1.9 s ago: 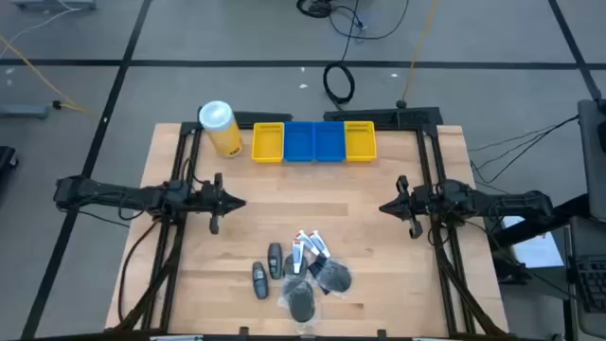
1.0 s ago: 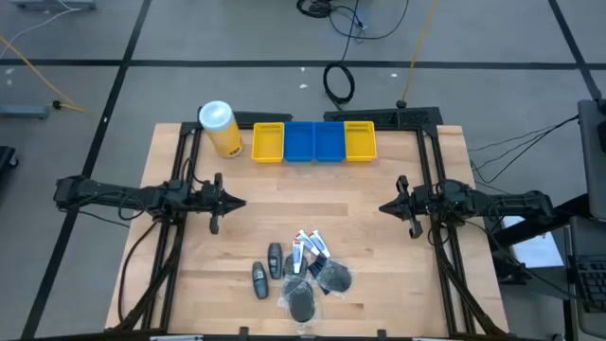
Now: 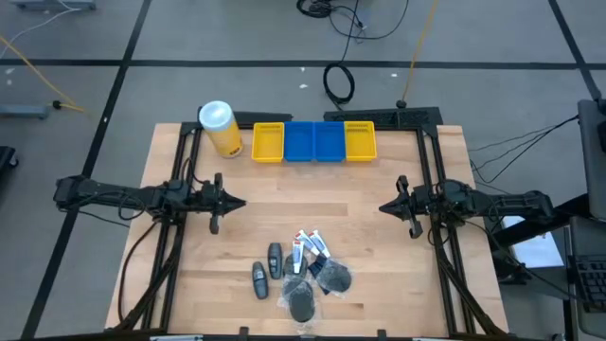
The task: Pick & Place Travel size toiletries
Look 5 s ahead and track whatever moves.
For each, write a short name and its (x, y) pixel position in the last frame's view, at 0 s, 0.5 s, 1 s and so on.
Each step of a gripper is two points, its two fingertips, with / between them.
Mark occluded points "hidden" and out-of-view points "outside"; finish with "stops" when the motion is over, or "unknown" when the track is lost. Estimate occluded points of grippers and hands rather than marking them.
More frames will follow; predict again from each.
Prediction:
robot's left gripper: (247, 203)/(246, 205) (247, 203)/(246, 204) (247, 199)/(247, 201) (247, 200)/(247, 201) (244, 189)/(244, 190) stops
robot's right gripper: (378, 212)/(378, 212) (378, 212)/(378, 212) (378, 211)/(378, 211) (378, 211)/(378, 211) (380, 208)/(380, 208) (368, 201)/(368, 201) (347, 223)/(347, 223) (345, 249)/(345, 249) (343, 262)/(342, 261) (343, 265)/(341, 257) (339, 265)/(337, 255)

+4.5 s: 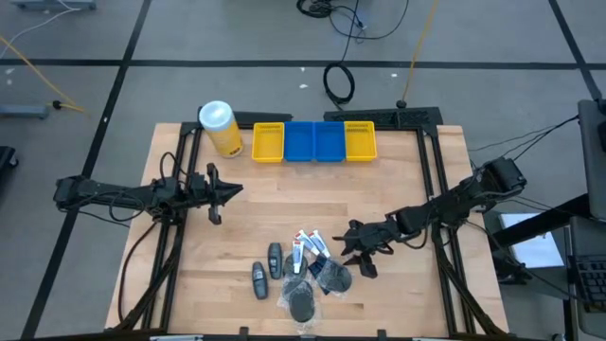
dark round pad in clear plastic bag: (334, 277) (335, 278) (336, 279) (337, 280) (336, 280) (331, 255) (324, 225) (317, 195) (320, 173) (327, 153) (332, 138)
robot's right gripper: (343, 265)/(341, 257) (339, 265)/(337, 255) (337, 273)/(335, 263) (338, 274)/(337, 268) (337, 271)/(337, 271) (330, 254)/(330, 254) (323, 228)/(323, 228) (320, 193)/(320, 193) (322, 171)/(322, 171) (329, 149)/(329, 149) (336, 136)/(336, 136)

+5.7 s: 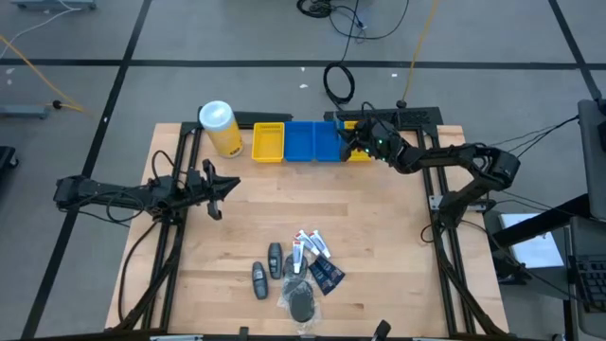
dark round pad in clear plastic bag: (338, 129) (330, 131) (328, 134) (327, 137) (327, 139) stops
robot's right gripper: (336, 130)/(336, 130) (328, 132)/(328, 132) (328, 132)/(328, 132) (328, 132)/(330, 130) (319, 144)/(322, 140) (308, 183)/(308, 178) (315, 231)/(313, 226) (324, 263)/(321, 257) (327, 274)/(325, 266) stops

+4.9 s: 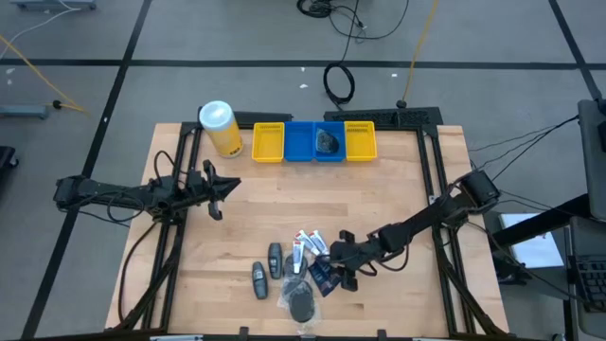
dark blue tube: (329, 271) (327, 272) (326, 272) (325, 272) (325, 272) (323, 273) (321, 259) (317, 238) (312, 219) (311, 205) (311, 201)
robot's left gripper: (241, 180)/(241, 181) (241, 180)/(241, 181) (241, 180)/(241, 181) (241, 180)/(241, 181) (241, 180)/(241, 182) (241, 180)/(241, 182) (241, 181)/(241, 182) (245, 187)/(245, 188) (270, 189)/(270, 190) (290, 193)/(290, 195) (292, 191)/(292, 198)
robot's right gripper: (329, 272)/(329, 264) (327, 273)/(328, 264) (324, 275)/(326, 264) (322, 274)/(325, 263) (328, 265)/(330, 256) (327, 262)/(328, 259) (321, 257)/(321, 255) (317, 238)/(317, 237) (311, 215)/(311, 213) (311, 200)/(311, 198) (311, 200)/(311, 198)

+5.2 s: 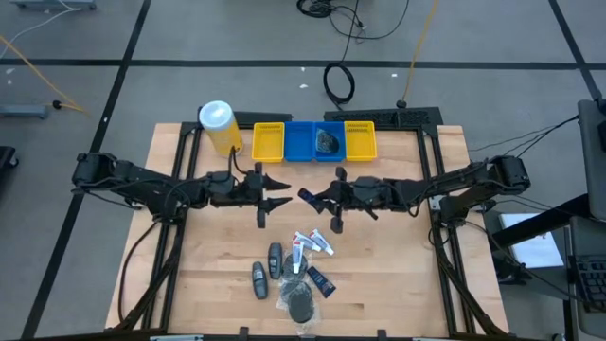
dark blue tube: (311, 200) (309, 195) (309, 195) (309, 195) (309, 196) (309, 196) (309, 195) (307, 184) (306, 172) (303, 159) (294, 140)
robot's left gripper: (291, 186)/(292, 198) (290, 181)/(293, 195) (293, 182)/(294, 196) (304, 182)/(306, 197) (305, 186)/(306, 197) (305, 188)/(305, 195) (305, 183)/(305, 190) (304, 177)/(305, 184) (303, 171)/(304, 178) (296, 147)/(299, 153) (289, 133)/(293, 138)
robot's right gripper: (310, 198)/(310, 196) (308, 194)/(308, 192) (308, 193)/(308, 191) (308, 194)/(308, 192) (308, 194)/(308, 192) (308, 194)/(308, 192) (309, 198)/(310, 191) (310, 203)/(311, 191) (314, 203)/(316, 191) (316, 214)/(317, 202) (315, 229)/(316, 216)

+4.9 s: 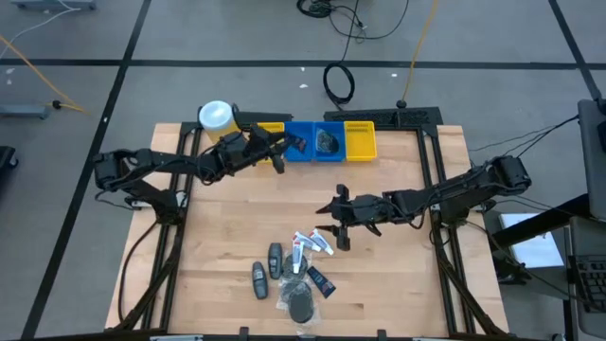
robot's left gripper: (290, 134)/(293, 139) (292, 126)/(296, 129) (290, 118)/(294, 122) (289, 120)/(294, 123) (288, 118)/(296, 124) (297, 129)/(303, 135) (314, 164)/(317, 172) (318, 189)/(320, 198) (318, 194)/(320, 203) stops
robot's right gripper: (316, 227)/(316, 214) (316, 233)/(316, 220) (318, 237)/(318, 224) (318, 235)/(318, 222) (318, 235)/(318, 222) (319, 236)/(319, 223) (331, 248)/(330, 235) (338, 256)/(340, 244) (332, 261)/(334, 250) (327, 259)/(330, 248) (329, 251)/(330, 248)

